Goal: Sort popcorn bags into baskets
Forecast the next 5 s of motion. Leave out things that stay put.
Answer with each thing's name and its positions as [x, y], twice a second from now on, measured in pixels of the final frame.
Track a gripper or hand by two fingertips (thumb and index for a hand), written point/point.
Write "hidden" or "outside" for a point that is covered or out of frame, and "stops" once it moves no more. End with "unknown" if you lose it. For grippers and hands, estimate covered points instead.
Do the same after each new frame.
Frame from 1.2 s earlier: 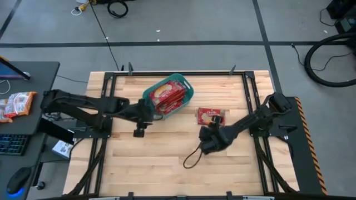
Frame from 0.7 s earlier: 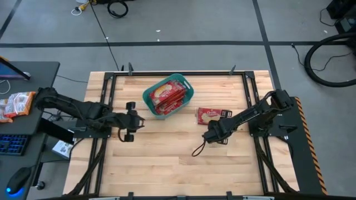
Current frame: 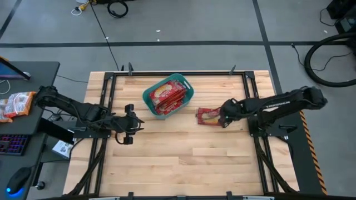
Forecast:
red popcorn bag: [211, 117] [210, 117] [210, 117] [209, 118] [202, 118] [194, 112] [165, 103] [152, 97] [164, 91] [166, 90] [167, 90]
robot's left gripper: [144, 123]/[144, 129] [144, 123]/[144, 129] [144, 123]/[144, 129] [144, 123]/[143, 128] [144, 123]/[144, 128] [144, 123]/[144, 129] [141, 119]/[141, 125] [137, 116]/[137, 122] stops
robot's right gripper: [225, 118]/[229, 115] [223, 114]/[227, 111] [220, 116]/[225, 114] [222, 115]/[222, 115] [209, 110]/[209, 110] [186, 111]/[186, 111] [162, 99]/[162, 99] [150, 87]/[150, 87] [166, 80]/[166, 80] [178, 77]/[179, 75] [184, 85]/[186, 81]

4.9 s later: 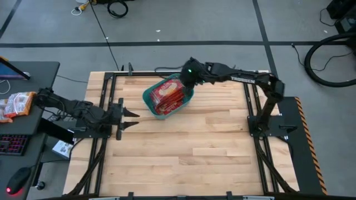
human hand: outside outside outside outside outside outside outside [1, 194]/[5, 184] [6, 181]/[17, 167] stops
robot's left gripper: [140, 116]/[140, 122] [133, 112]/[133, 118] [134, 113]/[134, 118] stops
robot's right gripper: [182, 82]/[184, 78] [193, 96]/[195, 92] [210, 98]/[212, 95] [219, 98]/[221, 95] [224, 102]/[224, 101] stops

